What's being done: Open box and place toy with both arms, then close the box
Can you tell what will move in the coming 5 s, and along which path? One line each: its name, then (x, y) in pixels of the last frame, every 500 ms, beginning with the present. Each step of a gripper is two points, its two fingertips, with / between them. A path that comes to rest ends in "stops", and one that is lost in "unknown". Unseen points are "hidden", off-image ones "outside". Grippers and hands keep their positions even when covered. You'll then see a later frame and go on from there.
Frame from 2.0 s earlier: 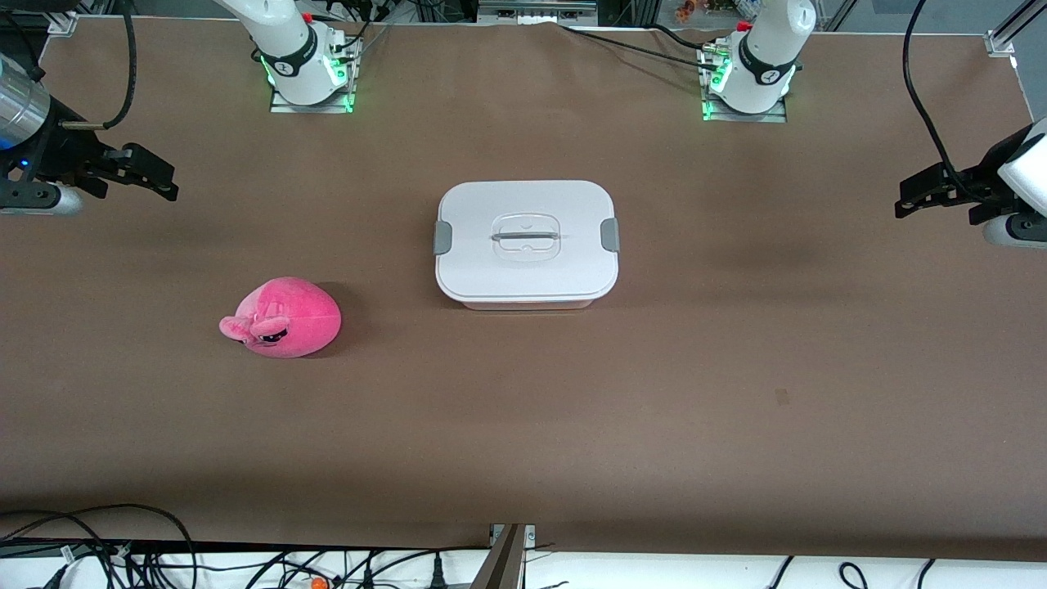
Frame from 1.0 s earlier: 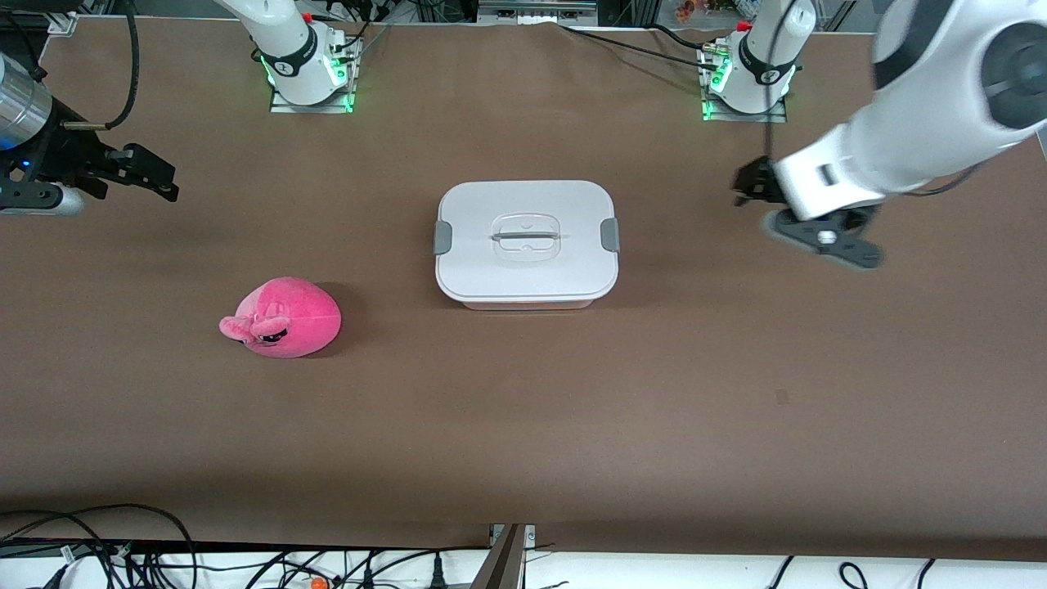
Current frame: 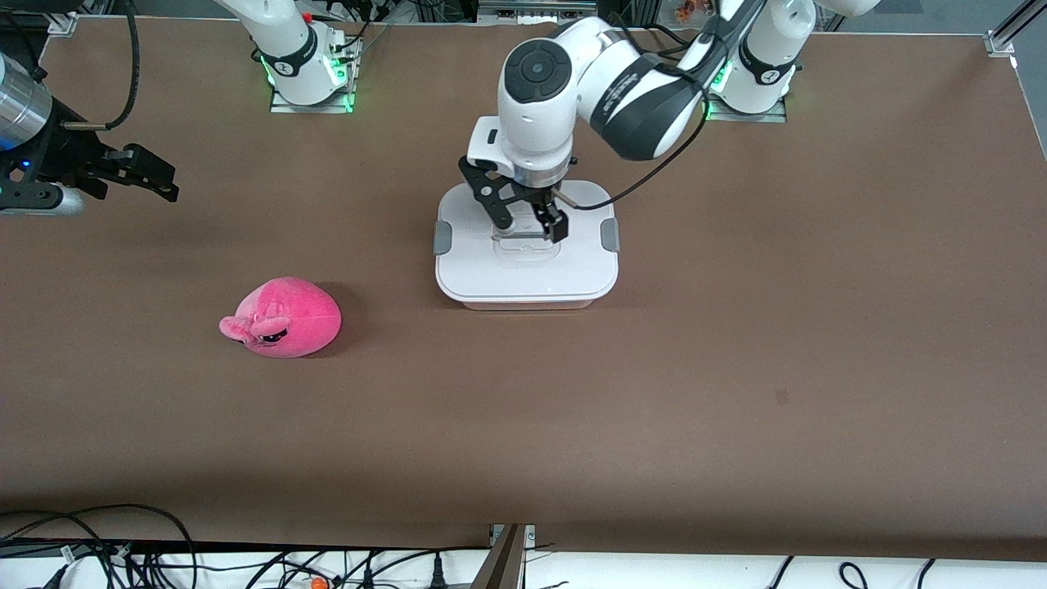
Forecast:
white box lid with grey clips: (527, 240) (527, 240) (527, 240) (527, 239) (527, 234) (555, 231) (666, 252) (791, 273) (886, 281) (900, 280) (900, 280)
robot's left gripper: (522, 194)/(550, 235) (523, 213)/(530, 258) (523, 215)/(526, 250) (523, 228)/(524, 231) (524, 224)/(524, 227) (544, 216)/(544, 220) (662, 238)/(663, 242) (802, 267)/(802, 271) (902, 274)/(903, 278) stops
robot's right gripper: (107, 192)/(172, 195) (107, 192)/(172, 195) (107, 192)/(172, 195) (107, 192)/(172, 195) (107, 193)/(172, 196) (109, 194)/(175, 196) (111, 194)/(177, 196) (111, 195)/(177, 197) (136, 226)/(200, 228) (202, 284)/(256, 284) (227, 301)/(277, 302)

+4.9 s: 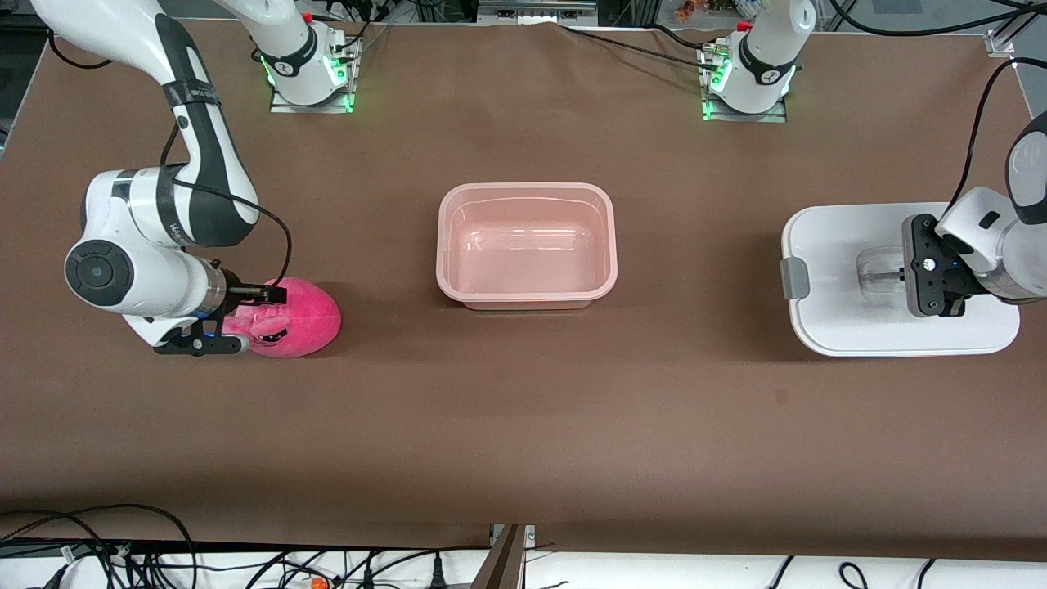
pink plush toy: (283, 317) (283, 317) (282, 312) (280, 307) (319, 285) (404, 240) (458, 214) (477, 228) (497, 237) (517, 244) (537, 250)
robot's right gripper: (226, 298)/(276, 298) (241, 308)/(282, 309) (252, 311)/(265, 310) (252, 310)/(255, 310) (279, 285)/(282, 284) (390, 218)/(393, 216) (466, 190)/(467, 186) (485, 211)/(486, 207) (495, 226)/(496, 223) (517, 241)/(519, 232) (551, 253)/(566, 222)

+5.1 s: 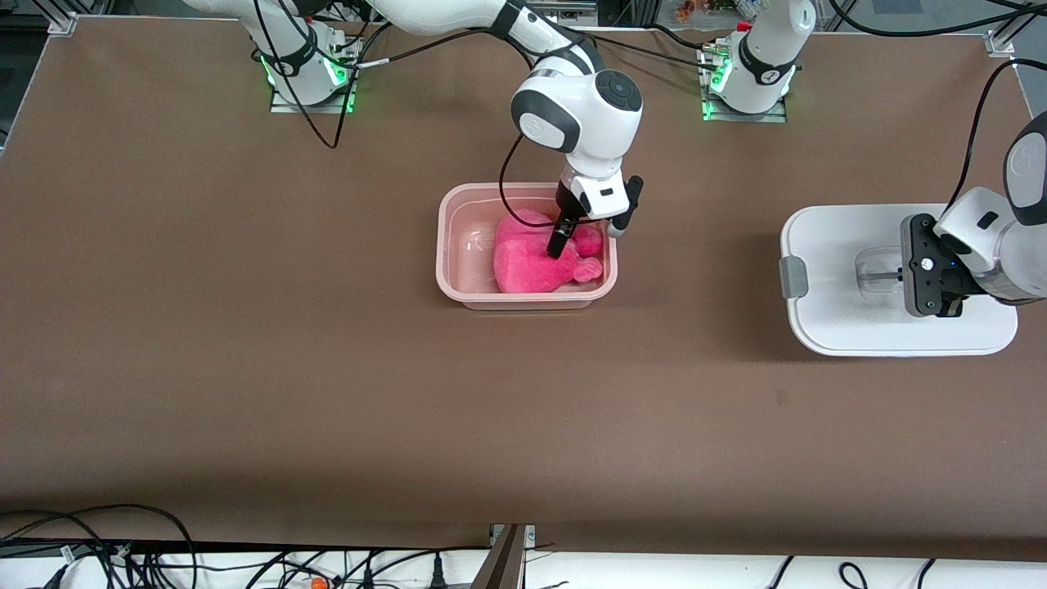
white box lid with grey clips: (900, 280) (807, 270) (708, 259) (588, 242) (531, 239) stops
robot's left gripper: (907, 274)/(907, 278) (867, 274)/(867, 278) (706, 252)/(706, 256) (574, 226)/(574, 230) (529, 228)/(529, 231) (524, 232)/(524, 235) (522, 231)/(522, 234) (523, 229)/(523, 232) (523, 230)/(523, 233) (529, 229)/(529, 248) (565, 238)/(580, 286)
robot's right gripper: (553, 255)/(569, 223) (469, 289)/(506, 257) (300, 249)/(362, 224) (183, 195)/(246, 183) (131, 189)/(192, 185) stops

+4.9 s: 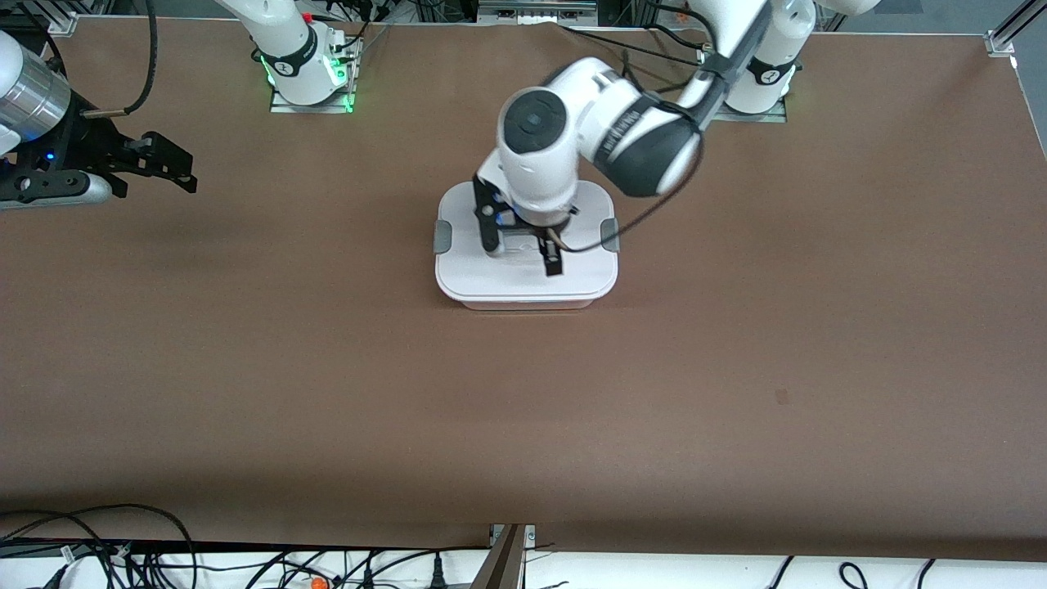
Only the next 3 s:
robot's left gripper: (546, 224)/(554, 266) (616, 269)/(640, 318) (745, 290)/(791, 336) (845, 266)/(911, 293) (889, 216)/(960, 225) (895, 206)/(963, 212) (890, 211)/(956, 215)

